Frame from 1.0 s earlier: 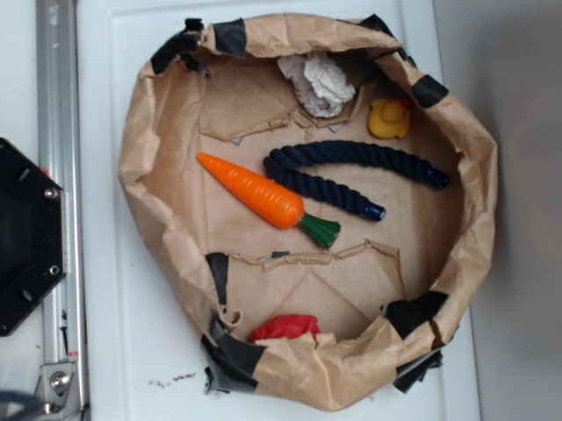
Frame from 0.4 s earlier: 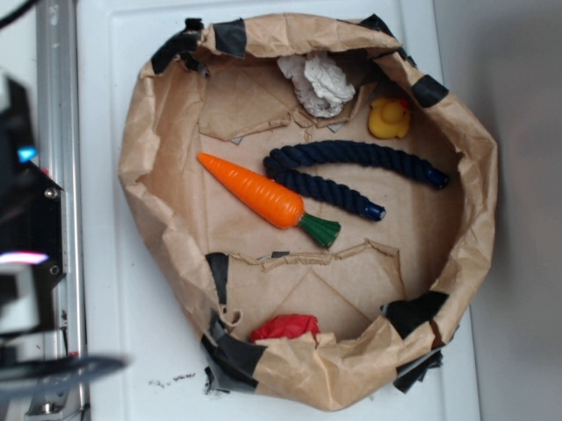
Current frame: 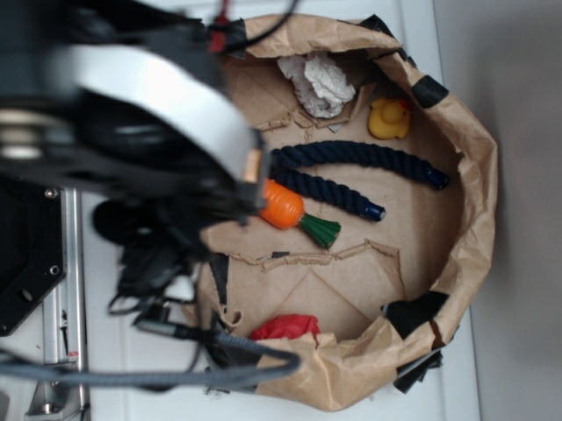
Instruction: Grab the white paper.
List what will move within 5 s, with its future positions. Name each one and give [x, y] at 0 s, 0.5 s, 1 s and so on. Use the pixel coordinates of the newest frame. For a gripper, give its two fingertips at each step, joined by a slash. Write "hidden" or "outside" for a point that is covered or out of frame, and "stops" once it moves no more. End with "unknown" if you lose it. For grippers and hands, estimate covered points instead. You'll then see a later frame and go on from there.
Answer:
crumpled white paper: [317, 84] [317, 84] [317, 84] [317, 84] hidden hidden hidden [315, 81] [315, 77] [314, 73] [309, 68]
dark blue rope: [349, 174] [349, 174] [349, 174] [349, 174] [349, 174] [349, 174] [349, 174] [349, 174] [350, 168] [348, 156] [345, 154]
black robot gripper: [180, 127]/[171, 197] [225, 115]/[215, 182] [270, 103]/[258, 166] [297, 83]/[285, 144] [299, 70]/[285, 130] [302, 77]/[276, 132] [312, 89]/[289, 145] [321, 101]/[301, 157] [312, 110]/[292, 165] [308, 107]/[289, 161] [315, 95]/[298, 147]

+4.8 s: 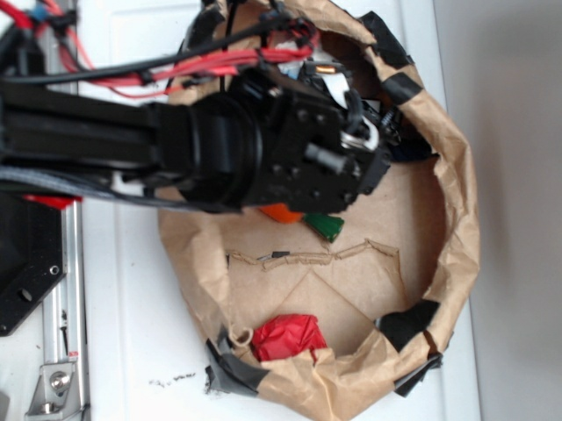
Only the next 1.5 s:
orange toy carrot: [271, 195] [264, 205] [256, 216] [250, 225]
dark blue rope: [347, 153] [342, 157] [338, 161] [335, 164]
brown paper bag: [318, 203] [315, 205] [312, 208] [309, 210]
black robot gripper: [319, 93]/[303, 145] [309, 97]/[291, 151] [299, 102]/[278, 157] [292, 105]/[269, 161]

